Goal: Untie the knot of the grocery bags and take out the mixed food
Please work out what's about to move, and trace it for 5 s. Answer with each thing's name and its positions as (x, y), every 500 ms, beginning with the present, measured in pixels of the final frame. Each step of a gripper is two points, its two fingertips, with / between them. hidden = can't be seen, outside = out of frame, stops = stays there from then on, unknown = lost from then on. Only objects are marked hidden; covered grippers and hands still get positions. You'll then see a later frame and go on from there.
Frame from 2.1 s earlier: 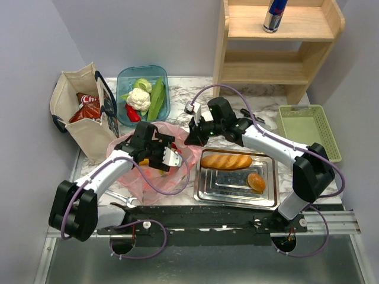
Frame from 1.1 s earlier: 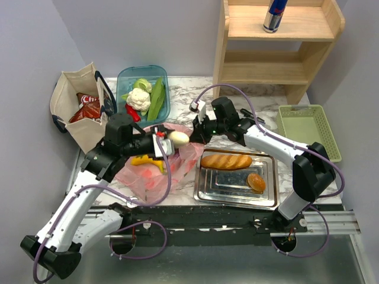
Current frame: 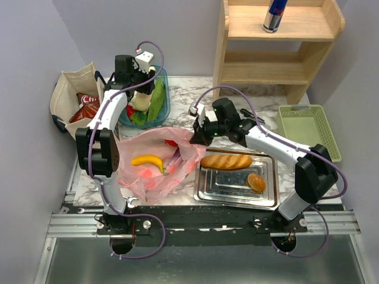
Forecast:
pink plastic bag: (158, 163) (158, 162) (158, 162) (161, 166) (163, 165) (166, 163) (166, 163) (168, 165) (167, 164) stops
white radish: (143, 93) (154, 99) stops
purple eggplant: (175, 157) (175, 157) (175, 157) (175, 158) hidden hidden hidden hidden (164, 111) hidden hidden
red apple: (172, 143) (172, 143) (171, 141) (175, 143) hidden hidden hidden (174, 148) (173, 150) (174, 148) (175, 147)
yellow banana: (148, 162) (148, 162) (148, 162) (150, 161) hidden hidden hidden (162, 164) stops
robot's left gripper: (143, 82)/(153, 86) (142, 89)/(159, 95) (172, 118)/(175, 124) (170, 149)/(174, 153) (172, 151)/(178, 157) (174, 157)/(180, 166) (170, 161)/(171, 164) (156, 166)/(157, 169) (151, 156)/(152, 159) (133, 75)/(136, 76) (124, 84)/(126, 86)

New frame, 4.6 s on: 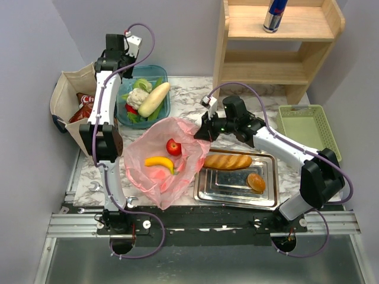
pink plastic bag: (166, 161) (167, 162) (166, 159) (167, 160) (173, 166) (171, 165) (170, 158) (171, 150) (171, 145) (170, 146) (168, 148)
red apple: (174, 147) (175, 147) (174, 145) (175, 145) (175, 146) (174, 146) (172, 142) (167, 138) (159, 139) (155, 139) (158, 138)
yellow banana: (160, 163) (160, 163) (160, 162) (160, 162) (160, 162) (160, 162) (162, 160) (163, 156) (162, 151) (161, 152) (161, 156)
robot's left gripper: (126, 72)/(129, 73) (121, 85)/(127, 88) (119, 81)/(137, 89) (129, 121)/(147, 130) (133, 131)/(151, 139) (148, 138)/(157, 144) (145, 132)/(146, 132) (146, 130)/(146, 130) (147, 131)/(147, 132) (146, 132)/(146, 132) (143, 141)/(143, 141)
robot's right gripper: (195, 136)/(195, 136) (195, 138)/(196, 138) (190, 133)/(194, 127) (189, 126)/(197, 109) (184, 142)/(185, 133) (179, 159)/(179, 157) (172, 155)/(174, 139) (170, 152)/(175, 134) (165, 148)/(174, 132) (160, 144)/(166, 131) (168, 138)/(169, 137)

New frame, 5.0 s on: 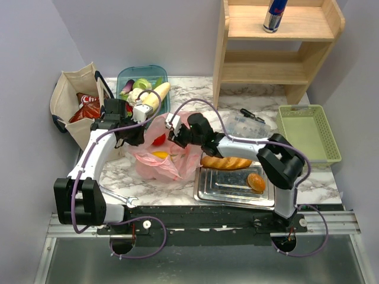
pink plastic bag: (168, 148) (173, 152) (175, 156) (176, 156) (176, 156) (176, 154) (177, 153) stops
red apple: (158, 138) (161, 139) (180, 155) (181, 156) (184, 156) (194, 138) (203, 120) (284, 114) (299, 131) (294, 138) hidden
yellow banana: (160, 156) (162, 160) (165, 164) (165, 163) (166, 163) (166, 163) (166, 162) (166, 158) stops
robot's left gripper: (143, 141)/(144, 141) (152, 144)/(152, 145) (156, 151)/(156, 151) (155, 150)/(155, 151) (155, 150)/(155, 150) (154, 147)/(154, 148) (152, 142)/(152, 142) (153, 134)/(153, 134) stops
robot's right gripper: (168, 139)/(168, 138) (172, 153)/(175, 141) (170, 157)/(175, 139) (173, 162)/(177, 146) (177, 164)/(179, 149) (169, 154)/(171, 138) (198, 125)/(206, 109) (290, 113)/(306, 113) (290, 127)/(309, 127) (265, 108)/(281, 100) (190, 145)/(191, 139)

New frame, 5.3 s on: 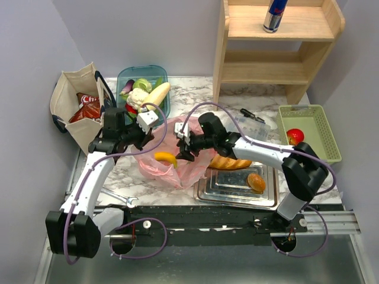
pink plastic bag: (176, 152) (177, 153) (178, 147) (176, 137) (174, 134) (178, 141) (179, 146) (180, 147) (179, 144) (177, 143) (175, 138)
yellow banana: (166, 158) (167, 158) (170, 154) (173, 141) (176, 134) (176, 140) (176, 146) (175, 148) (172, 142) (169, 142) (172, 132)
robot's left gripper: (154, 136)/(154, 137) (155, 138)/(155, 139) (155, 139)/(155, 140) (149, 132)/(149, 133) (137, 130)/(137, 130) (140, 126)/(140, 127) (147, 148)/(147, 148) (149, 146)/(149, 146) (149, 141)/(150, 142) (146, 136)/(147, 136) (139, 127)/(139, 127)
robot's right gripper: (175, 158)/(176, 146) (169, 169)/(169, 154) (172, 157)/(173, 155) (175, 137)/(177, 132) (188, 137)/(191, 133) (184, 140)/(187, 135) (180, 157)/(185, 143) (175, 148)/(177, 141) (174, 147)/(176, 138) (176, 148)/(178, 141) (177, 138)/(180, 130)

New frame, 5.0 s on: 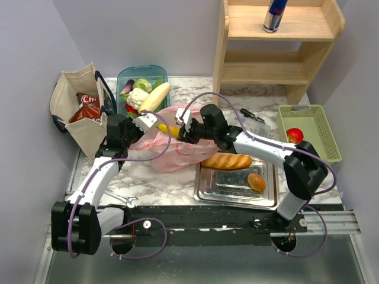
pink plastic bag: (175, 138) (179, 136) (183, 139) (189, 143) (193, 142) (187, 140) (175, 136) (167, 85) (174, 87) (177, 88) (181, 89)
yellow banana: (172, 132) (187, 119) (182, 112) (176, 102) (237, 79) (307, 106) (313, 135) (302, 140) stops
robot's left gripper: (139, 126)/(139, 127) (133, 123)/(133, 123) (133, 122)/(138, 126) (137, 113)/(152, 126) (152, 130)/(159, 136) (152, 125)/(152, 126) (151, 109)/(152, 109) (164, 40)/(165, 40) (188, 54)/(199, 65) (132, 52)/(155, 64) (89, 113)/(109, 114)
robot's right gripper: (178, 138)/(180, 130) (187, 126)/(192, 119) (180, 113)/(185, 107) (172, 112)/(176, 106) (221, 83)/(227, 78) (310, 115)/(318, 116) (309, 137)/(322, 139) (307, 130)/(329, 134) (305, 119)/(327, 122) (293, 121)/(311, 121) (269, 126)/(283, 119)

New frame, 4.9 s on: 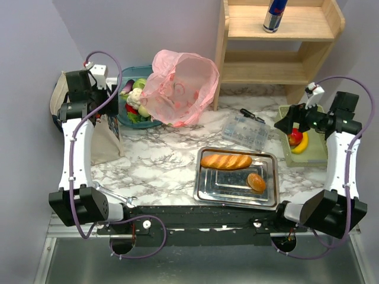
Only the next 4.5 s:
pink plastic bag: (180, 88) (183, 92) (186, 97) (188, 101) (193, 98) stops
canvas tote bag: (86, 114) (105, 125) (124, 137) (142, 149) (159, 150) (162, 152) stops
red Doritos bag: hidden hidden hidden hidden (162, 150) (161, 150) (160, 143) (159, 132) (158, 121) (172, 107)
steel wrench: (114, 194) (114, 197) (113, 199) stops
robot's left gripper: (94, 104)/(116, 106) (93, 131)/(93, 131) (107, 169)/(108, 170) (154, 153)/(154, 153) (171, 141)/(177, 159) (144, 134)/(153, 148) (151, 125)/(160, 140) (159, 145)/(159, 145) (152, 108)/(152, 109) (161, 77)/(162, 77)
robot's right gripper: (275, 124)/(290, 119) (260, 127)/(273, 119) (248, 129)/(258, 120) (246, 125)/(256, 115) (234, 129)/(243, 119) (196, 121)/(204, 110) (184, 133)/(193, 122) (205, 114)/(216, 107) (207, 120)/(214, 104) (199, 129)/(203, 105)

